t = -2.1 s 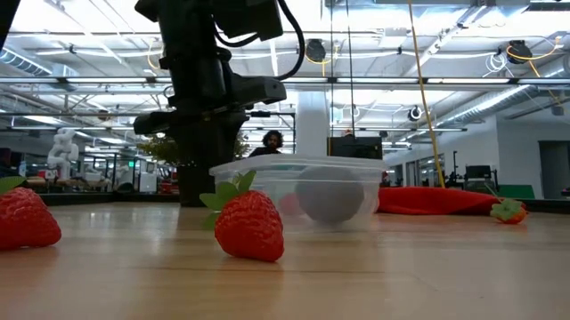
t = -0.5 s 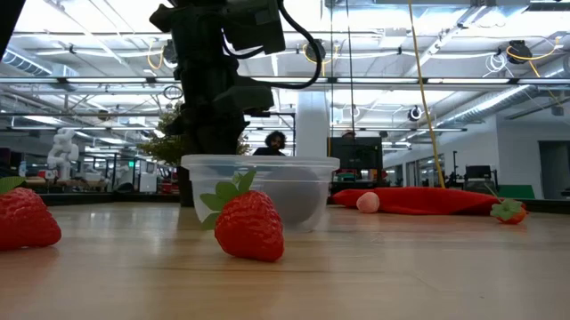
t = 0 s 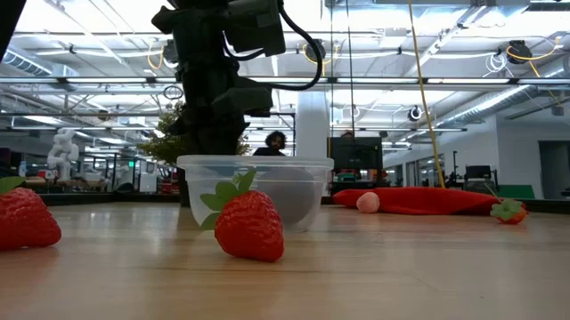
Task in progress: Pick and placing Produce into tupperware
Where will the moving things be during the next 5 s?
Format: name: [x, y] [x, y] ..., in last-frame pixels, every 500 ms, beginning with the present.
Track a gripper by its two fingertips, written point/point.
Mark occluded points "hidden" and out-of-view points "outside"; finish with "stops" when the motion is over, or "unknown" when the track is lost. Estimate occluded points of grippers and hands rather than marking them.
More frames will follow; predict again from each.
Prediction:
robot's left gripper: [227, 185]/[228, 185] [225, 184]/[232, 184] [224, 183]/[234, 183] [216, 122]/[230, 113] [125, 57]/[138, 27] [24, 157]/[35, 135] outside/[8, 166] [22, 199]/[35, 190] [19, 199]/[32, 184] outside outside/[1, 256]

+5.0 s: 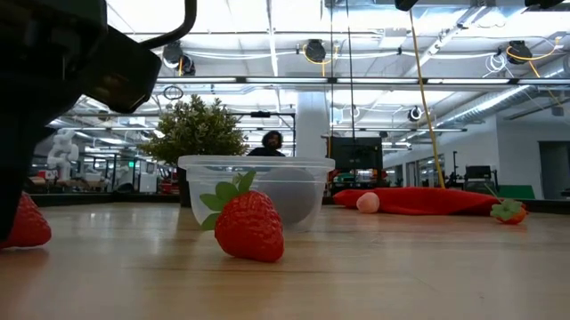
red strawberry: [9, 217] [77, 160] [145, 102] [195, 133] [242, 163] [240, 184] hidden hidden hidden hidden hidden
robot's left gripper: outside/[1, 256] [35, 222]/[41, 221] [142, 120]/[150, 114] [236, 132]/[247, 129] [241, 164]/[253, 162] [238, 184]/[250, 183] [235, 185]/[252, 183] [249, 168]/[273, 161] [201, 89]/[214, 81] [152, 24]/[166, 13] [158, 26]/[170, 17]
robot's right gripper: outside outside outside outside outside outside outside outside outside [356, 56]/[352, 77] [312, 125]/[315, 138]

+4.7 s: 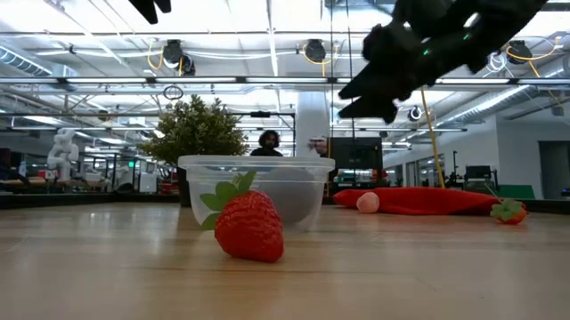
robot's right gripper: [341, 92]/[341, 109] [294, 135]/[299, 147] [293, 163]/[300, 173] [285, 154]/[292, 165] [285, 155]/[290, 165] [245, 78]/[250, 91] [251, 133]/[256, 138] [291, 181]/[293, 183] [284, 179]/[287, 181] [283, 191]/[286, 192] [282, 191]/[285, 192]

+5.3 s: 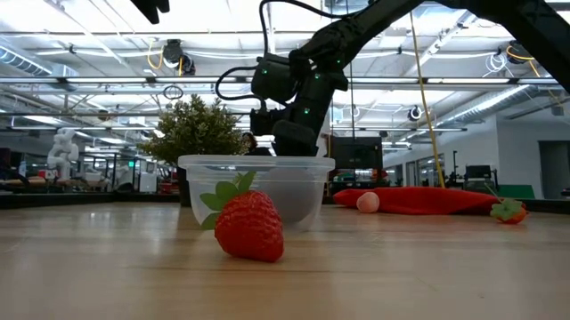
robot's right gripper: [281, 191]/[284, 192] [282, 179]/[285, 180] [282, 130]/[284, 135] [269, 88]/[269, 105] [266, 125]/[268, 142] [261, 120]/[264, 142] [272, 122]/[274, 143] [369, 144]/[366, 152] [388, 178]/[389, 179] [384, 176]/[383, 178] [373, 175]/[374, 177]

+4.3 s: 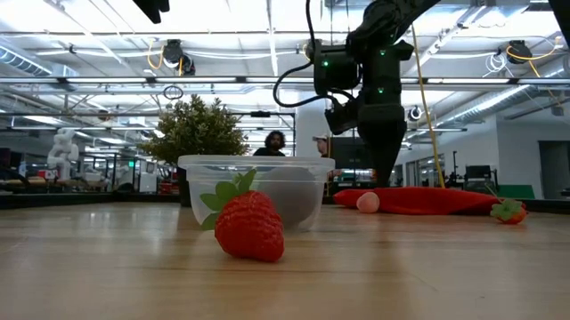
small pink peach: [368, 203] [368, 203] [368, 203] [368, 203] [368, 203] [367, 203] [367, 203] [367, 197] [366, 188] [363, 186] [347, 203]
red cloth: [423, 201] [423, 201] [423, 201] [423, 201] [423, 201] [423, 201] [423, 201] [420, 200] [416, 197] stops
robot's right gripper: [385, 178]/[386, 179] [375, 175]/[376, 177] [367, 175]/[370, 177] [366, 175]/[371, 177] [363, 174]/[370, 178] [369, 191]/[376, 194] [368, 199]/[375, 202] [369, 200]/[375, 202] [364, 181]/[368, 184] stops

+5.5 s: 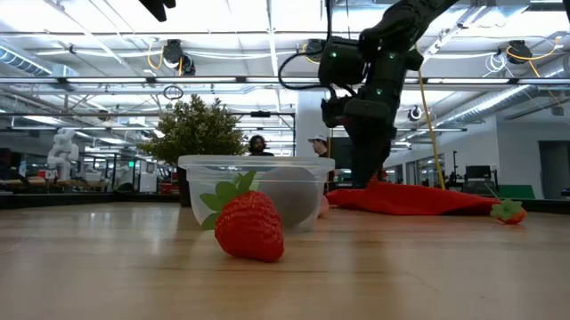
robot's right gripper: [358, 176]/[363, 181] [346, 170]/[350, 177] [338, 179]/[340, 187] [323, 179]/[325, 186] [322, 204]/[325, 208] [310, 189]/[314, 193] [305, 181]/[309, 185] [302, 179]/[306, 184] [303, 191]/[306, 194] [297, 187]/[301, 191] [298, 188]/[302, 192]

